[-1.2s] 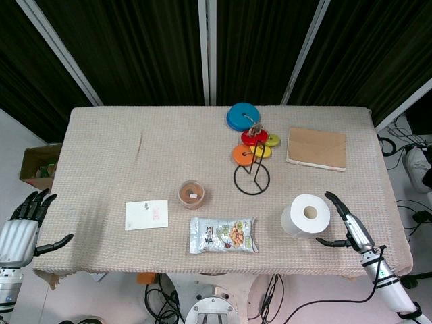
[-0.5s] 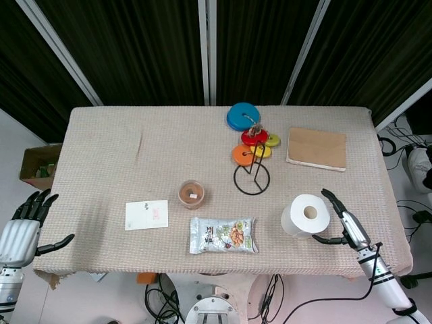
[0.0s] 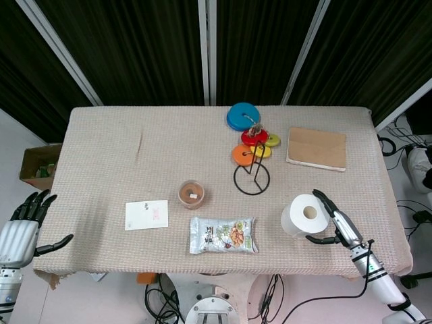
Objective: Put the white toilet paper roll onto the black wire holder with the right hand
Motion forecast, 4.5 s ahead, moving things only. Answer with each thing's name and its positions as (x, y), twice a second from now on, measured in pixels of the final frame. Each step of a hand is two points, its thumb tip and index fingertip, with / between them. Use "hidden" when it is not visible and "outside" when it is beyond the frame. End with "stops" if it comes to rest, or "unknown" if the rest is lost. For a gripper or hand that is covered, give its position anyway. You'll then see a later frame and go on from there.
white toilet paper roll: (305, 217) (308, 213) (318, 195) (315, 165) (284, 142) (269, 141) (265, 147) (263, 158) (254, 173) (254, 173)
right robot hand: (306, 236)/(314, 191) (308, 231)/(315, 189) (319, 217)/(328, 172) (315, 191)/(327, 139) (283, 168)/(295, 114) (267, 162)/(277, 113) (264, 165)/(272, 120) (267, 172)/(275, 127) (272, 177)/(282, 128) (348, 217)/(358, 174)

